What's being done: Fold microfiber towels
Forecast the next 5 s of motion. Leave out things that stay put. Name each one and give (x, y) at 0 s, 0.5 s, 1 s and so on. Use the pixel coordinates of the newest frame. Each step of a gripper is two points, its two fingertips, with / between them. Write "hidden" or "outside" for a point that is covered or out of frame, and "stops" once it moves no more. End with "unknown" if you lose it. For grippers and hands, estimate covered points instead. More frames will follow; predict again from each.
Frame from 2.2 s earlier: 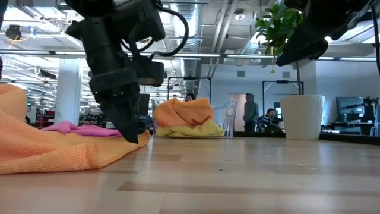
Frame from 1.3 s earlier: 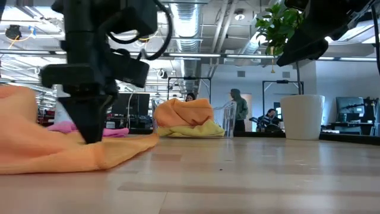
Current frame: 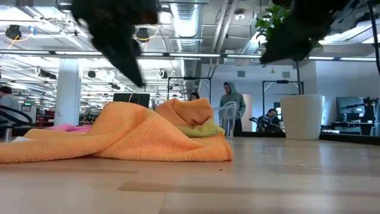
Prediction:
robot's left gripper: (145, 88)/(143, 85) (99, 69)/(95, 63) (88, 63)/(82, 55) stops
robot's right gripper: (267, 48)/(262, 62) (201, 90)/(196, 97) (170, 138)/(169, 137) (176, 142)/(175, 141) (174, 140)/(174, 140) (179, 145)/(179, 144) (174, 139)/(174, 138) (182, 146)/(182, 144) (182, 145)/(182, 145) (185, 146)/(185, 145) (184, 146)/(183, 143)

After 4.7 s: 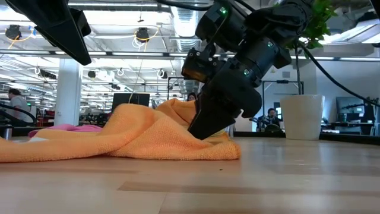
orange microfiber towel: (130, 137) (130, 137) (130, 137) (130, 137) (130, 137) (130, 137) (130, 136) (128, 130) (122, 113) (122, 115) (117, 116)
robot's left gripper: (87, 63)/(82, 55) (87, 63)/(82, 55) (87, 63)/(82, 56) (87, 63)/(82, 56) (87, 63)/(82, 56) (87, 63)/(82, 55) (87, 63)/(82, 55) (86, 64)/(81, 56) (59, 88)/(52, 79) (41, 126)/(27, 122) outside
robot's right gripper: (185, 146)/(184, 144) (185, 146)/(182, 143) (165, 120)/(160, 119) (158, 101)/(152, 104) (154, 96)/(149, 100) (156, 102)/(151, 105) (147, 120)/(145, 123) (153, 91)/(153, 92) (159, 52)/(159, 52) (159, 57)/(159, 57) (160, 58)/(159, 59)

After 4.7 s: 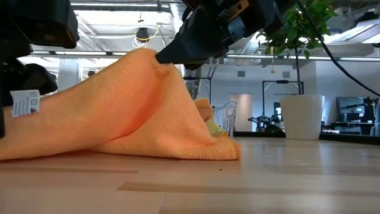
orange microfiber towel: (122, 115) (113, 116) (106, 117) (100, 122) (100, 122) (100, 122) (100, 122) (107, 121) (130, 109) (168, 81) (193, 70)
robot's left gripper: (12, 143)/outside outside (8, 102)/(8, 102) outside outside outside outside outside (57, 62)/(57, 62) (128, 12)/(128, 12) outside
robot's right gripper: (160, 58)/(159, 59) (162, 61)/(161, 62) (188, 82)/(183, 85) (178, 99)/(175, 101) (184, 137)/(179, 138) (186, 137)/(183, 138) (190, 141)/(187, 141) (184, 136)/(184, 136) (205, 71)/(205, 71) (237, 25)/(237, 25) (253, 5)/(253, 5)

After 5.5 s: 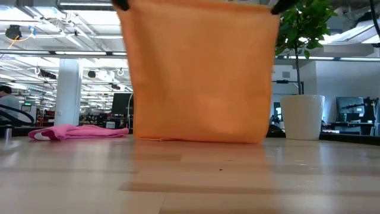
orange microfiber towel: (199, 73) (191, 96) (181, 136) (187, 128) (191, 125) (193, 125) (195, 133) (197, 138) stops
robot's left gripper: (128, 9)/(128, 9) (82, 54)/(82, 54) (55, 112)/(55, 112) (110, 108)/(110, 108) (130, 108)/(130, 108) (133, 110)/(133, 110) (132, 107)/(135, 111) (122, 101)/(124, 108) (109, 101)/(110, 107) (111, 129)/(106, 138) (123, 130)/(119, 139)
robot's right gripper: (274, 13)/(274, 13) (312, 67)/(312, 67) (311, 117)/(310, 117) (261, 108)/(261, 108) (248, 105)/(248, 105) (249, 110)/(250, 108) (243, 112)/(246, 108) (251, 118)/(254, 112) (278, 118)/(275, 110) (290, 118)/(284, 111) (281, 119)/(276, 113)

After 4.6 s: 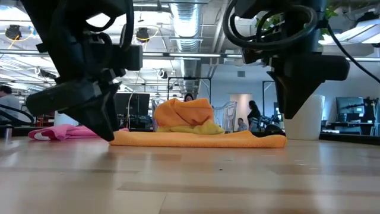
orange microfiber towel: (197, 139) (197, 139) (199, 138) (203, 135) (207, 131) (215, 127) (228, 125) (238, 127) (248, 129) (249, 132) (250, 135)
robot's left gripper: (116, 130)/(112, 139) (124, 128)/(120, 137) (126, 126)/(121, 135) (122, 137)/(117, 145) (158, 118)/(158, 118) (220, 96)/(220, 96) (240, 82)/(240, 82) (261, 92)/(261, 92) (272, 98)/(272, 99) (266, 103)/(266, 111) (265, 97)/(265, 108)
robot's right gripper: (288, 118)/(282, 111) (282, 120)/(277, 115) (275, 121)/(271, 116) (277, 121)/(273, 116) (286, 105)/(282, 101) (278, 69)/(277, 68) (279, 54)/(279, 55) (286, 52)/(285, 53) (293, 48)/(290, 50) stops

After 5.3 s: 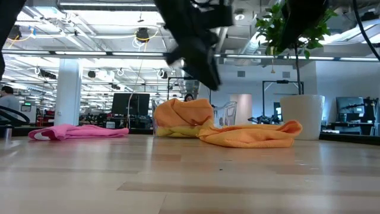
robot's left gripper: (223, 85)/(220, 91) (175, 40)/(170, 39) (154, 30)/(151, 30) (151, 31)/(148, 31) (150, 32)/(147, 32) (150, 32)/(147, 32) (149, 32)/(146, 32) (147, 33)/(144, 33) stops
robot's right gripper: (283, 48)/(281, 51) (245, 80)/(244, 81) (234, 99)/(234, 99) (223, 124)/(223, 119) (234, 133)/(234, 126) (243, 130)/(245, 122) (254, 127)/(260, 120) (262, 104)/(261, 97) (266, 137)/(257, 126) (264, 148)/(255, 137) (260, 148)/(257, 144)

